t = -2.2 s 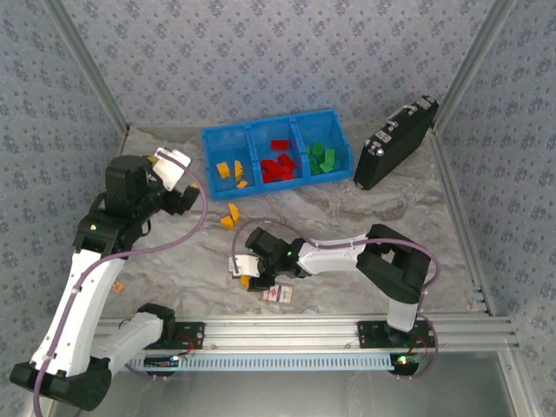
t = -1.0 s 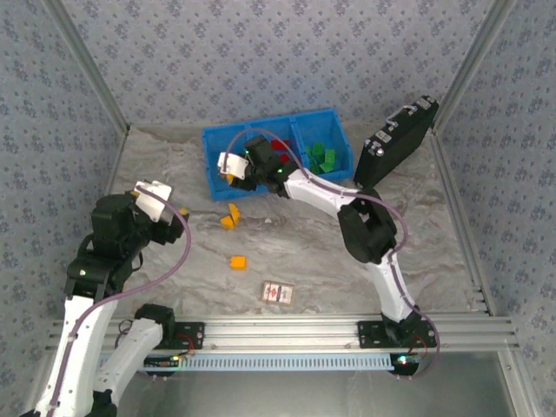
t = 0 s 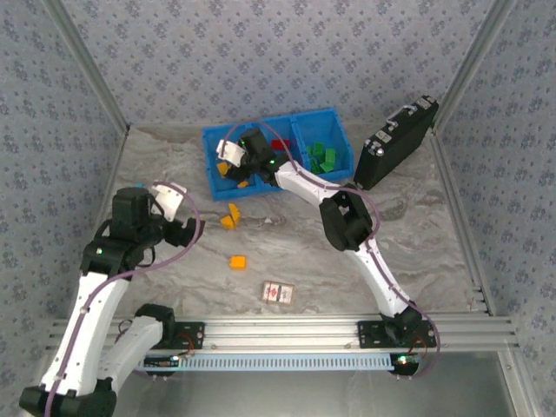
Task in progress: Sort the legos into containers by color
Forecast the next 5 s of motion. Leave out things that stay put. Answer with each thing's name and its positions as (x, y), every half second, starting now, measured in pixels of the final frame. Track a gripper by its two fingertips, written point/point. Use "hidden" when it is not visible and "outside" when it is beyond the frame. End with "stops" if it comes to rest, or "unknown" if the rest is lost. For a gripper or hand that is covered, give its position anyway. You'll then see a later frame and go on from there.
robot's left gripper: (171, 207)/(200, 220) (176, 209)/(207, 219) (198, 212)/(228, 220) (216, 229)/(246, 238) (224, 245)/(253, 253) (225, 259)/(248, 262) (229, 263)/(248, 264) (231, 264)/(244, 265) (223, 242)/(236, 242) (209, 186)/(223, 185) (217, 161)/(229, 162)
robot's right gripper: (228, 169)/(236, 150) (233, 170)/(243, 141) (266, 147)/(288, 114) (319, 182)/(351, 164) (332, 206)/(364, 194) (334, 207)/(365, 199) (334, 207)/(365, 200) (333, 208)/(364, 201) (333, 208)/(364, 201) (328, 214)/(357, 205) (317, 216)/(345, 208)

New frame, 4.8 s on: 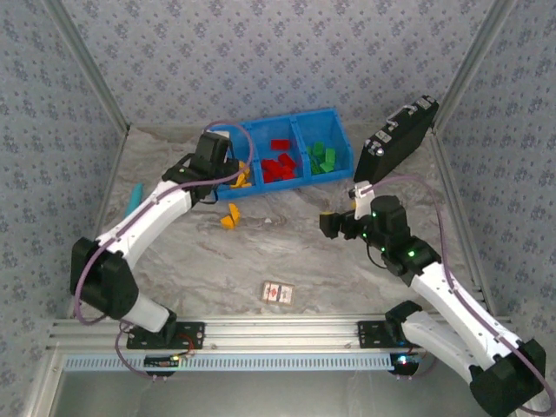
robot's left gripper: (218, 166)/(231, 166) (224, 161)/(236, 162) (226, 169)/(239, 170) (221, 163)/(240, 165) (204, 173)/(226, 178) (206, 216)/(226, 221) (213, 218)/(234, 228) (219, 209)/(238, 221) (221, 212)/(236, 222) (225, 219)/(234, 224) (219, 216)/(231, 222)
robot's right gripper: (322, 214)/(351, 205) (312, 217)/(338, 209) (302, 216)/(327, 208) (300, 218)/(324, 210) (292, 214)/(316, 206) (280, 212)/(303, 203) stops

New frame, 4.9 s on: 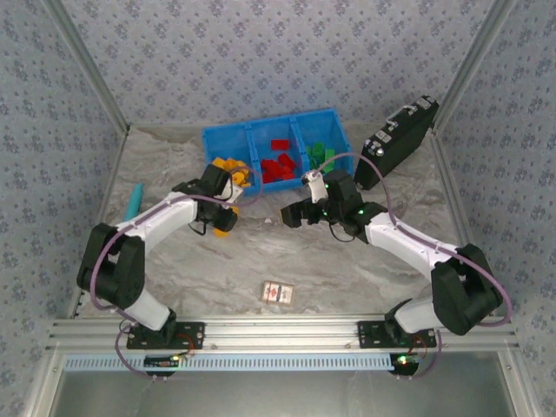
small yellow lego brick: (221, 230) (221, 230) hidden hidden hidden hidden hidden (224, 187) stops
robot's left gripper: (221, 218)/(230, 223) (213, 221)/(229, 230) (214, 226)/(229, 235) (217, 228)/(229, 236) (218, 227)/(227, 232) (220, 174)/(230, 179) (223, 163)/(232, 166) (224, 162)/(238, 165) (223, 161)/(237, 165) (210, 207)/(227, 210) (214, 215)/(233, 217)
robot's right gripper: (283, 212)/(306, 202) (282, 212)/(305, 202) (282, 213)/(305, 203) (284, 210)/(307, 201) (287, 214)/(310, 206) (289, 216)/(312, 208) (293, 223)/(315, 215) (295, 226)/(318, 218) (296, 226)/(319, 217) (292, 222)/(314, 213) (290, 222)/(312, 212)

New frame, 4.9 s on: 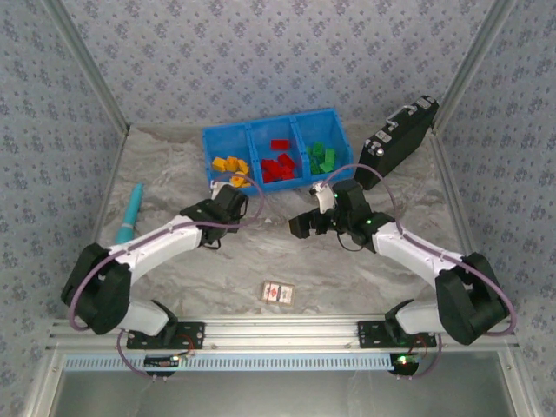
robot's left gripper: (212, 214)/(230, 215) (223, 213)/(243, 215) (222, 213)/(238, 213) (230, 211)/(239, 211) (230, 221)/(237, 221) (234, 196)/(241, 197) (228, 149)/(236, 150) (232, 157)/(239, 157) (233, 158)/(244, 158) (224, 149)/(238, 148) (166, 169)/(201, 170)
robot's right gripper: (290, 222)/(312, 212) (294, 225)/(316, 214) (298, 225)/(321, 216) (298, 228)/(321, 220) (298, 227)/(321, 218) (300, 223)/(324, 211) (315, 194)/(345, 181) (322, 184)/(353, 171) (328, 178)/(358, 168) (323, 179)/(352, 170) (328, 183)/(358, 173)

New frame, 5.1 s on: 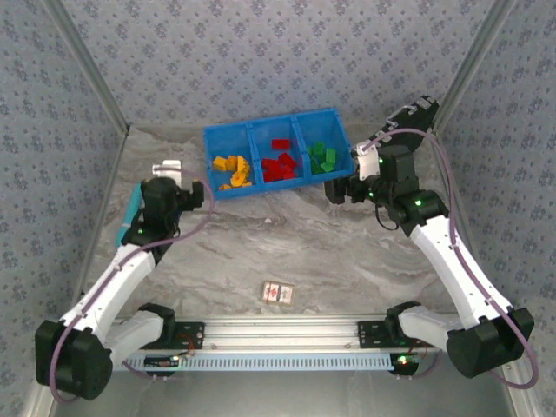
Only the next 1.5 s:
robot's left gripper: (159, 181)/(194, 180) (149, 214)/(180, 210) (152, 204)/(181, 199) (153, 203)/(183, 198)
robot's right gripper: (328, 183)/(358, 173) (337, 189)/(368, 181) (348, 195)/(381, 190) (372, 211)/(403, 212)

